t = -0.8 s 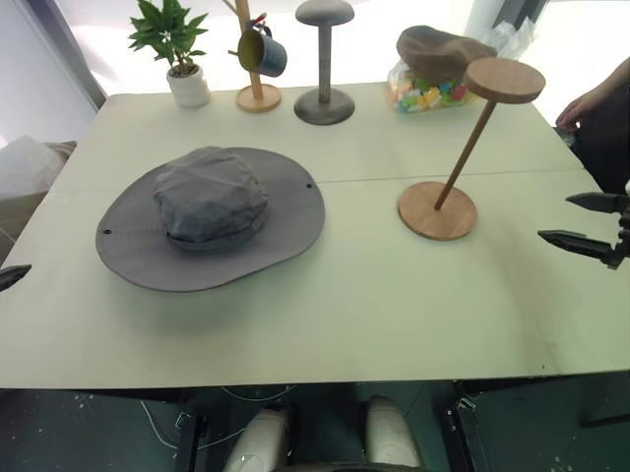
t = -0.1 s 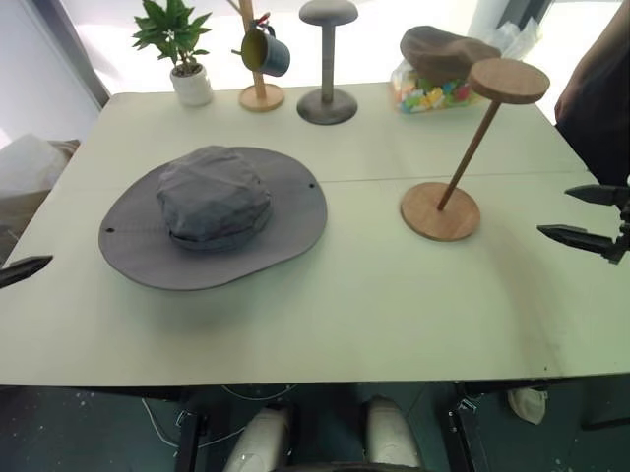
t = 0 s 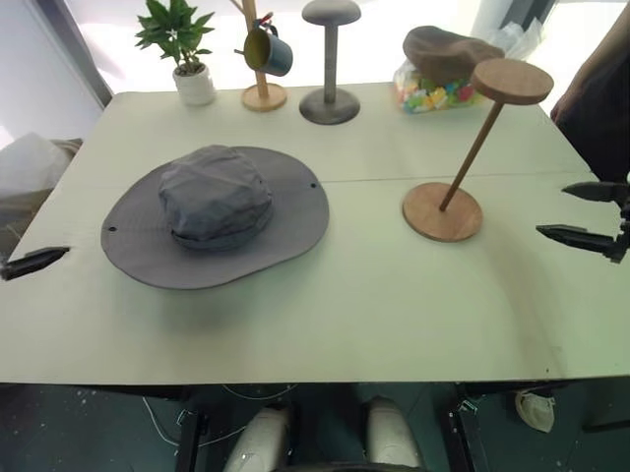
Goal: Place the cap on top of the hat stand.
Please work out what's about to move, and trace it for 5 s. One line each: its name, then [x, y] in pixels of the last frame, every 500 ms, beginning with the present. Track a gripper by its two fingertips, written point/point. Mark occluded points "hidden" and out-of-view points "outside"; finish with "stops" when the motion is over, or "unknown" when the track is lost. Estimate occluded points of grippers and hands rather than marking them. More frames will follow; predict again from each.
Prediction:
grey wide-brimmed hat: [214, 216] [214, 216] [228, 209] [233, 189] [251, 128] [274, 54] hidden [555, 118] [536, 154] [527, 173] [517, 174]
left gripper: [70, 249]/[0, 313] [169, 260]/[154, 321] [219, 262]/[224, 294] [229, 231]/[232, 247] [250, 145]/[252, 150] [273, 43]/[277, 48] outside [516, 136]/[514, 143] [475, 176]/[474, 182] [455, 206]/[452, 210] [452, 171]/[445, 203]
right gripper: [561, 190]/[535, 227] [477, 226]/[481, 294] [477, 215]/[474, 286] [486, 203]/[478, 275] [528, 179]/[508, 251] [583, 153]/[547, 225] outside outside outside outside outside

